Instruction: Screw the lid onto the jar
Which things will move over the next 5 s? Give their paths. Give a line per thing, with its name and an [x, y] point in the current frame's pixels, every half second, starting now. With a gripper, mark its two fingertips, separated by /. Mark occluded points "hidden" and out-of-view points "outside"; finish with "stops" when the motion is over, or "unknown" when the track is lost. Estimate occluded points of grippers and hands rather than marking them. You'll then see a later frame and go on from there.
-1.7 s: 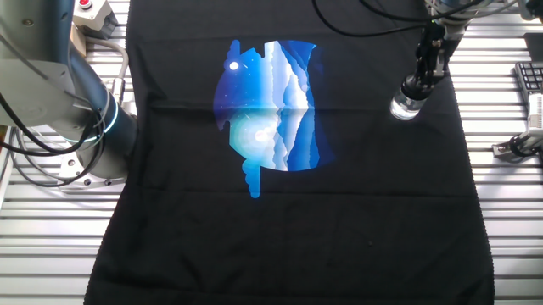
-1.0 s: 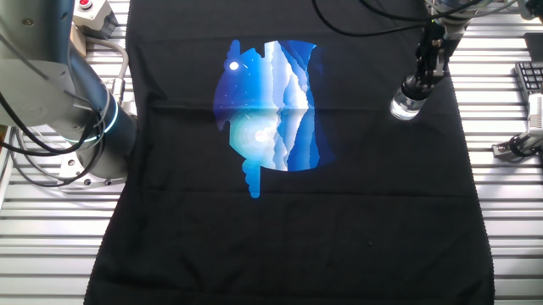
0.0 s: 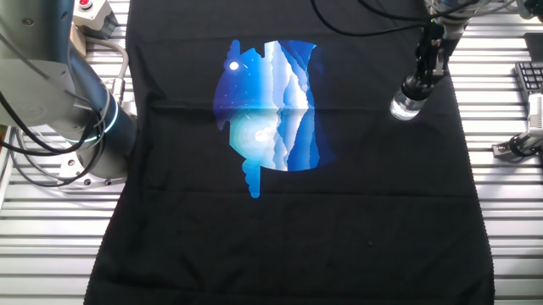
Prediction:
gripper: [419, 78]/[420, 86] [419, 72]/[421, 90] [418, 64]/[423, 94] [420, 61]/[426, 91] [417, 36]/[422, 68] [400, 34]/[406, 65] stops

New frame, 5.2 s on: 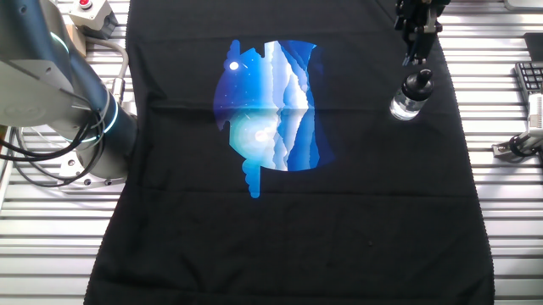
gripper: [399, 32]/[407, 64] [399, 32]/[407, 64] [398, 32]/[406, 64] [398, 32]/[407, 64] [398, 33]/[406, 65] [399, 33]/[407, 65] [401, 29]/[413, 61] [402, 36]/[421, 60] [410, 40]/[432, 59] [424, 45]/[447, 62] [423, 50]/[446, 68]

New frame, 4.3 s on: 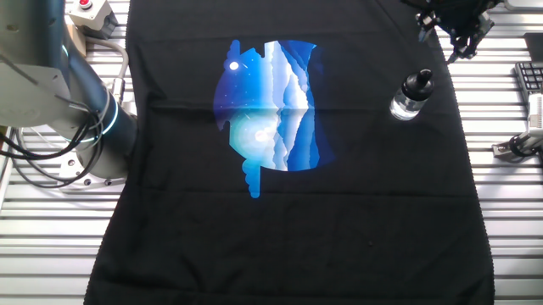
gripper: [424, 44]/[447, 61] [423, 50]/[446, 67] [423, 53]/[446, 70] [422, 57]/[445, 75] [420, 59]/[442, 76] [416, 63]/[437, 80] [414, 65]/[435, 82] [412, 67]/[433, 85] [412, 69]/[432, 86] stops

